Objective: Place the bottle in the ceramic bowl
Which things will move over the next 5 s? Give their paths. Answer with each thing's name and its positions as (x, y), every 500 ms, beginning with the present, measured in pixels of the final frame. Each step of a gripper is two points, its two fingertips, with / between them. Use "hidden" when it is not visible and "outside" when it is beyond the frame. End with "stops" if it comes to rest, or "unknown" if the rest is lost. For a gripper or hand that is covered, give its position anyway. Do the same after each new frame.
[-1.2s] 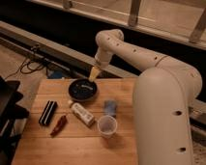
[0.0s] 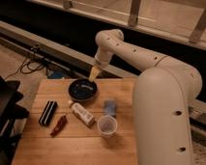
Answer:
white plastic bottle: (82, 113) (82, 113) (82, 113) (82, 113) (82, 113) (82, 113) (82, 113) (82, 113) (82, 112) (81, 109) (80, 106)
robot's right gripper: (92, 81)/(102, 68) (92, 81)/(102, 68) (91, 83)/(101, 70) (89, 88)/(99, 74) (85, 93)/(96, 78) (83, 96)/(95, 80) (80, 109)/(93, 94) (79, 111)/(92, 96) (78, 113)/(91, 98) (77, 116)/(90, 102) (74, 124)/(86, 111)

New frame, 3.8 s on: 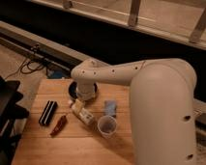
white plastic bottle: (82, 113) (81, 110) (80, 107) (80, 104) (79, 101) (78, 98) (77, 94) (76, 91) (75, 88) (74, 85) (73, 82)
robot's right gripper: (79, 112)/(92, 98) (77, 114)/(90, 100) (74, 123)/(87, 110) (75, 123)/(86, 112) (79, 119)/(83, 116) (79, 113)/(81, 111) (76, 104)/(78, 102) (73, 96)/(75, 94) (73, 92)/(74, 90) (73, 88)/(74, 86) (73, 85)/(74, 83)

